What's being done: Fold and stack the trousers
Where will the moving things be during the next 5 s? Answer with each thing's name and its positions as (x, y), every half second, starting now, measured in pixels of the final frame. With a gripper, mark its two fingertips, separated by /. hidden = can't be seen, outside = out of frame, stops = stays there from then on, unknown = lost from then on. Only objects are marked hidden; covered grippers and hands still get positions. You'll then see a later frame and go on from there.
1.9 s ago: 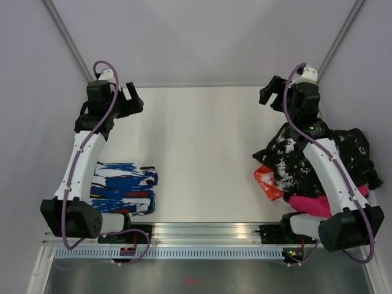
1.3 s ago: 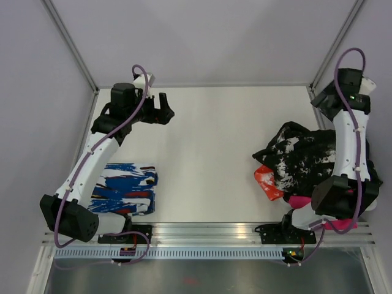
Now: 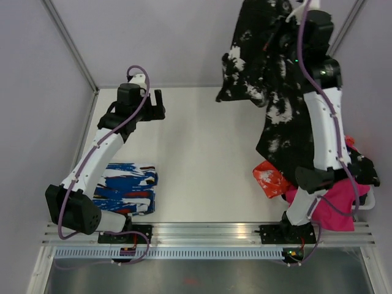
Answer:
black and white tie-dye trousers: (283, 95) (236, 130) (236, 148) (236, 148) (236, 148) (235, 146) (233, 143) (231, 140) (226, 133) (218, 129) (211, 131)
robot's left gripper: (143, 111)/(163, 110) (106, 128)/(123, 116) (150, 124)/(169, 121) (165, 133)/(182, 130) (174, 132)/(185, 130) (177, 125)/(177, 125) (158, 111)/(158, 111) (159, 108)/(159, 108) (155, 104)/(155, 104) (143, 63)/(143, 63) (151, 124)/(164, 118)
robot's right gripper: (260, 33)/(260, 33) (177, 94)/(178, 94) (218, 77)/(237, 77) (310, 125)/(332, 137) (307, 157)/(311, 159) (312, 116)/(317, 120) (281, 153)/(301, 161) (287, 158)/(287, 158) (273, 96)/(273, 96) (228, 93)/(228, 93) (215, 124)/(215, 124)

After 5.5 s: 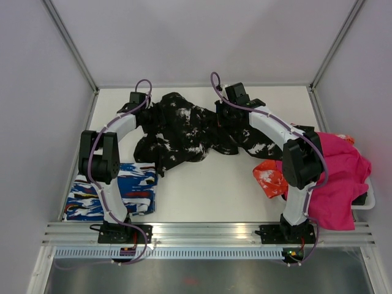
black and white tie-dye trousers: (205, 133) (205, 133) (202, 123) (153, 76) (167, 106) (182, 138) (190, 153) (192, 147) (193, 139) (187, 91) (187, 101)
robot's left gripper: (158, 130)/(170, 125) (157, 136)/(170, 131) (172, 105)/(172, 105) (136, 20)/(136, 20) (219, 105)/(219, 105) (190, 98)/(208, 102) (172, 138)/(190, 136) (170, 139)/(183, 136) (177, 95)/(177, 95) (153, 29)/(153, 29) (153, 38)/(153, 38)
robot's right gripper: (214, 125)/(214, 125) (214, 125)/(214, 125) (205, 91)/(205, 91) (200, 77)/(200, 77) (266, 90)/(284, 98) (241, 98)/(258, 102) (223, 145)/(240, 143) (213, 149)/(227, 146) (228, 114)/(228, 114) (248, 54)/(248, 54) (245, 66)/(245, 66)

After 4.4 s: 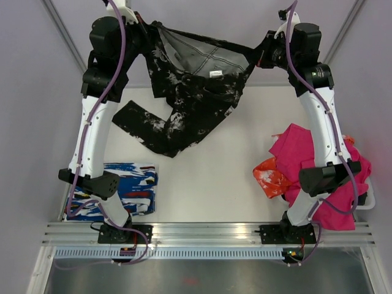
black and white tie-dye trousers: (187, 89) (187, 99) (188, 109) (193, 120) (193, 121) (193, 121) (193, 121) (214, 120) (220, 121) (218, 121) (216, 121)
robot's left gripper: (155, 28)/(155, 28) (153, 36)/(153, 36) (195, 57)/(195, 57) (242, 85)/(260, 85) (157, 61)/(175, 52) (127, 114)/(144, 105) (140, 122)/(154, 113) (151, 113)/(160, 101) (183, 101)/(187, 87) (199, 106)/(199, 90) (199, 89)/(199, 89)
robot's right gripper: (249, 54)/(249, 54) (246, 62)/(246, 62) (243, 114)/(254, 115) (276, 86)/(296, 90) (240, 98)/(256, 100) (233, 102)/(249, 103) (233, 105)/(234, 105) (268, 104)/(268, 104) (270, 108)/(270, 108) (269, 110)/(269, 110) (268, 111)/(268, 111)

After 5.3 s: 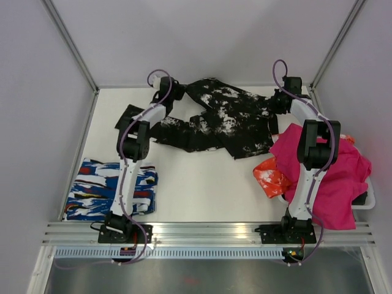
black and white tie-dye trousers: (214, 121) (213, 108) (219, 112) (224, 116) (225, 117) (225, 117) (225, 117) (225, 117) (223, 116) (218, 116) (217, 116)
robot's left gripper: (186, 85)/(186, 85) (184, 55)/(201, 58) (147, 84)/(163, 75) (178, 97)/(188, 90) (183, 97)/(193, 89) (188, 98)/(194, 88) (194, 94)/(194, 94) (192, 94)/(192, 94) (164, 76)/(164, 76) (145, 71)/(145, 71) (140, 77)/(140, 77)
robot's right gripper: (269, 111)/(269, 111) (281, 103)/(281, 103) (291, 112)/(291, 112) (315, 115)/(315, 115) (315, 114)/(315, 114) (315, 114)/(315, 114) (314, 112)/(314, 112) (309, 116)/(309, 116) (305, 114)/(305, 114) (297, 109)/(297, 109) (298, 109)/(298, 109)

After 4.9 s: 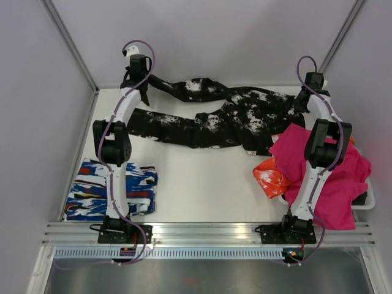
robot's left gripper: (142, 75)/(142, 75) (126, 87)/(140, 79) (121, 88)/(132, 76) (133, 102)/(138, 91) (141, 98)/(144, 88) (132, 82)/(132, 82) (114, 57)/(134, 54) (98, 90)/(110, 80) (124, 98)/(126, 96) (133, 105)/(142, 96) (136, 111)/(149, 102)
robot's right gripper: (297, 109)/(297, 109) (301, 106)/(301, 106) (301, 106)/(301, 106) (299, 105)/(299, 105) (298, 105)/(298, 105) (298, 105)/(298, 105) (295, 108)/(295, 108) (300, 108)/(300, 108) (298, 103)/(298, 103) (280, 85)/(294, 90) (272, 65)/(289, 72)

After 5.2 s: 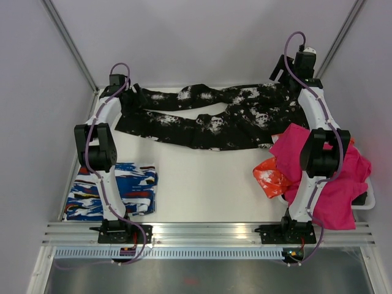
black and white tie-dye trousers: (214, 116) (214, 116) (213, 117) (211, 119) (209, 121) (209, 121) (210, 122) stops
robot's left gripper: (136, 113)/(149, 105) (126, 125)/(140, 119) (126, 127)/(127, 127) (116, 142)/(116, 142) (105, 139)/(105, 139) (104, 98)/(110, 93) (111, 97)/(116, 92) (116, 101)/(124, 91) (118, 100)/(127, 89) (120, 103)/(129, 92) (120, 103)/(130, 93)
robot's right gripper: (272, 75)/(289, 82) (272, 91)/(290, 97) (273, 90)/(291, 96) (276, 91)/(294, 97) (278, 107)/(296, 113) (282, 118)/(287, 120) (291, 127)/(291, 127) (277, 120)/(289, 121) (219, 86)/(235, 79) (218, 98)/(233, 91) (218, 96)/(221, 95)

